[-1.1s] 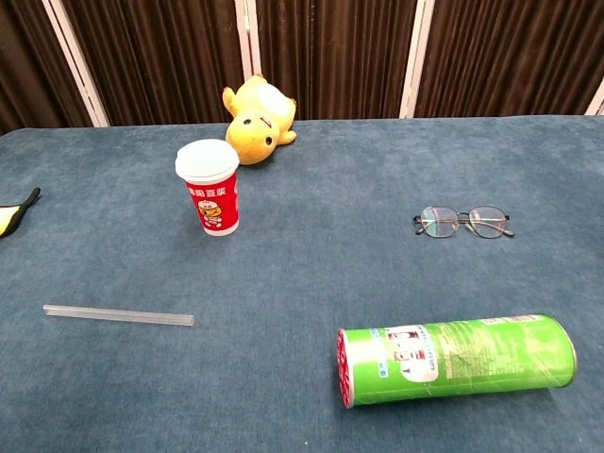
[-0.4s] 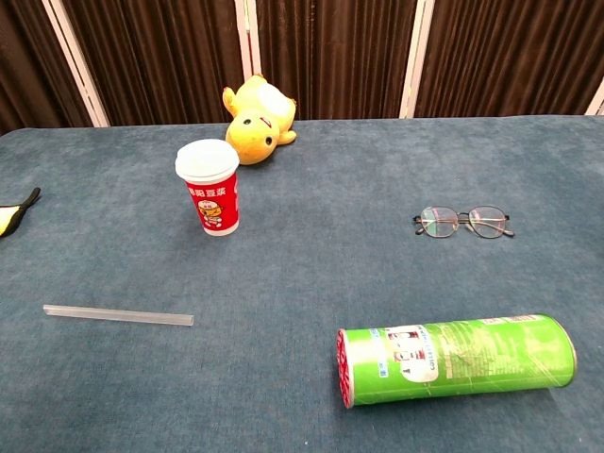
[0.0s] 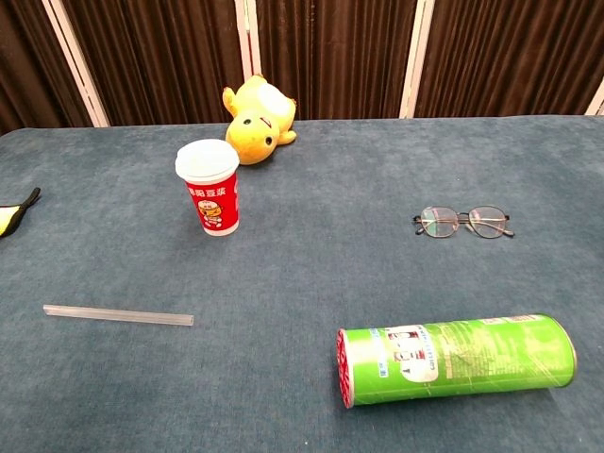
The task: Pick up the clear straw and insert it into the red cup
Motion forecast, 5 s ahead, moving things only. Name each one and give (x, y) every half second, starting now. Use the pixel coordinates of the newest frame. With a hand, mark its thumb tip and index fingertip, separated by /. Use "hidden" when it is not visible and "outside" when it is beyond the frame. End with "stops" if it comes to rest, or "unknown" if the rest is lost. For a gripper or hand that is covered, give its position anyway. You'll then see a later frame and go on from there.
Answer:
clear straw: (119, 315) (119, 315) (119, 315) (119, 315) (118, 316) (113, 304) (110, 234) (160, 126) (184, 69) (193, 63) (212, 74)
five-fingered robot hand: outside outside (78, 304)/(92, 280) (110, 319)/(122, 296) (128, 325)/(138, 305) (129, 314)/(135, 300) (127, 241)/(130, 225) (168, 129)/(166, 111) (193, 67)/(188, 52) (201, 59)/(197, 46) (219, 71)/(216, 57)

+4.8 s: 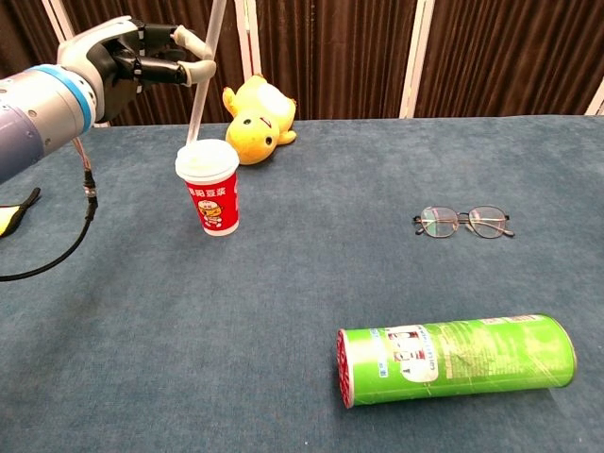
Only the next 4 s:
clear straw: (206, 72) (221, 76) (213, 85) (207, 99) (209, 92) (206, 100) (200, 158) (199, 174) (199, 174)
red cup with white lid: (210, 187) (210, 187) (210, 187) (195, 190) (209, 190) stops
five-fingered robot hand: (213, 68)/(210, 55) (228, 75)/(225, 61) (221, 82)/(216, 69) (215, 99)/(212, 87) (217, 91)/(212, 77) (213, 98)/(208, 85) (208, 121)/(206, 91) (177, 135)/(181, 87) outside

